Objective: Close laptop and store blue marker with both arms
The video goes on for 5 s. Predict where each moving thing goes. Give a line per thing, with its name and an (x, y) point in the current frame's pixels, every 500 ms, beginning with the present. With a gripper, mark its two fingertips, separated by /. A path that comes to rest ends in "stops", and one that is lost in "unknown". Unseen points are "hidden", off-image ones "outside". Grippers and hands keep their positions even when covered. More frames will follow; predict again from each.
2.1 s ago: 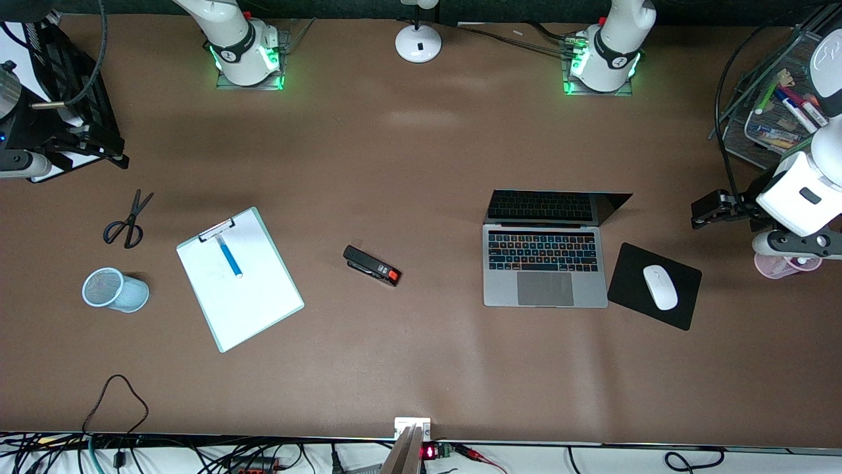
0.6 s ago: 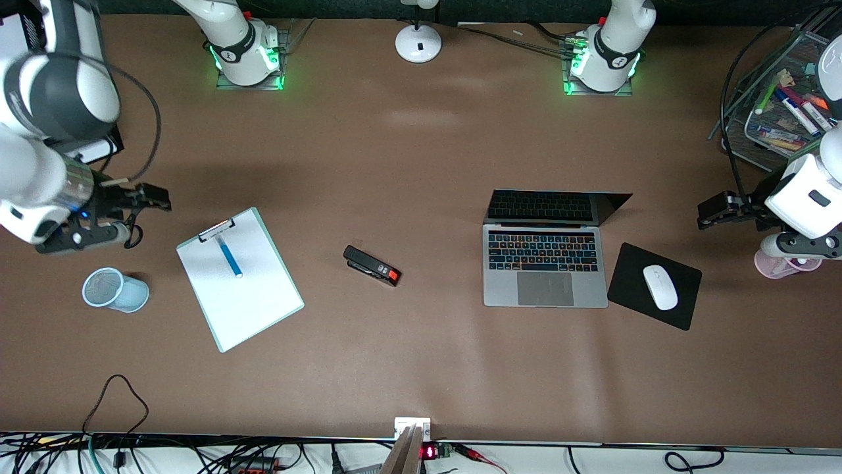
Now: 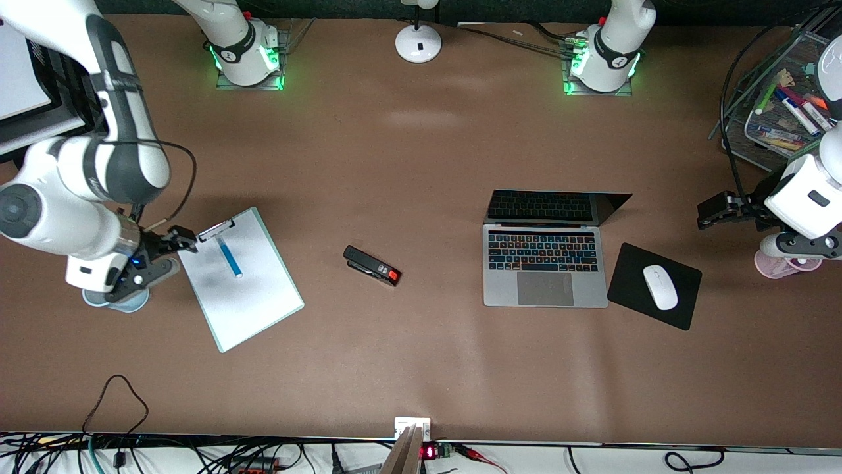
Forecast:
blue marker: (229, 255) (229, 255) (229, 255) (229, 255) (229, 255) (229, 255) (219, 263) (209, 271) hidden (109, 288) (71, 282)
robot's left gripper: (701, 226)/(755, 227) (704, 227)/(758, 228) (702, 227)/(756, 228) (701, 227)/(756, 228) (701, 226)/(755, 227) (695, 219)/(748, 220) (654, 206)/(703, 209) (618, 182)/(646, 186) (571, 168)/(572, 168) (543, 158)/(543, 158) (552, 179)/(552, 179)
robot's right gripper: (157, 269)/(192, 249) (196, 286)/(218, 271) (217, 288)/(235, 275) (227, 284)/(240, 274) (230, 281)/(241, 273) (231, 280)/(241, 273) (232, 282)/(238, 278) (209, 296)/(216, 291) (156, 299)/(163, 293) (117, 301)/(122, 293) (88, 290)/(93, 282)

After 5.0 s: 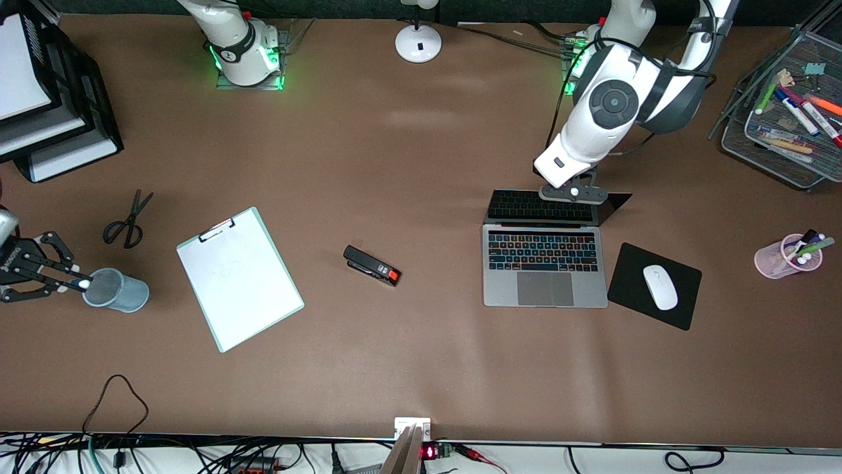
blue marker: (71, 282) (69, 274) (75, 272) (97, 282) (118, 292) stops
silver laptop: (547, 249) (546, 258) (546, 265) stops
robot's left gripper: (552, 180)/(552, 180) (562, 211)/(562, 211) (563, 245)/(563, 245) (557, 274)/(557, 274) (546, 290)/(546, 290) (540, 298)/(540, 298) (556, 305)/(561, 306) (574, 294)/(608, 295) (601, 257)/(649, 261) (706, 218)/(763, 224) (723, 197)/(778, 202)
robot's right gripper: (88, 290)/(93, 282) (88, 275)/(92, 267) (92, 279)/(97, 272) (96, 280)/(101, 273) (86, 293)/(102, 266) (60, 300)/(84, 259) (59, 298)/(84, 256) (68, 288)/(97, 251) (75, 259)/(112, 228) (86, 213)/(134, 196) (94, 200)/(145, 191)

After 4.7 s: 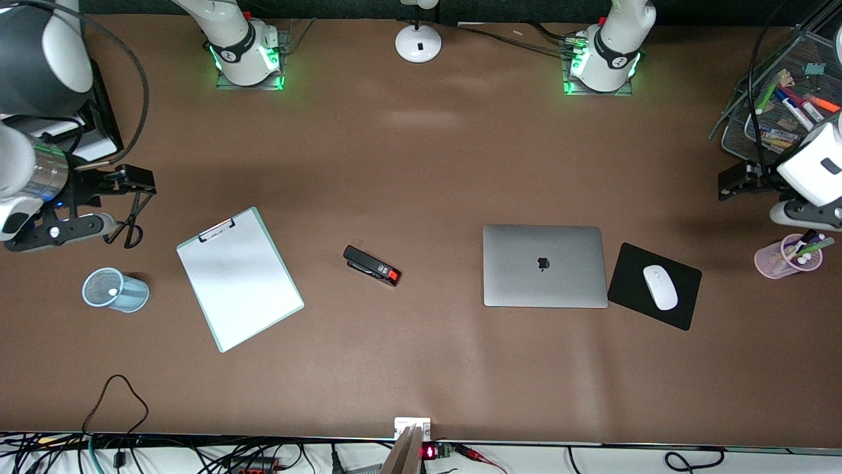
robot's left gripper: (722, 198)/(779, 204) (720, 201)/(774, 204) (722, 194)/(777, 197) (721, 193)/(775, 195) (717, 190)/(771, 192) (712, 187)/(766, 190) stops
robot's right gripper: (100, 201)/(150, 190) (90, 200)/(140, 193) (70, 193)/(122, 188) (30, 186)/(86, 183) (29, 185)/(85, 181) (31, 181)/(88, 177) (31, 180)/(88, 176) (40, 180)/(94, 175) (48, 178)/(100, 177) (47, 178)/(99, 176) (39, 177)/(92, 177)

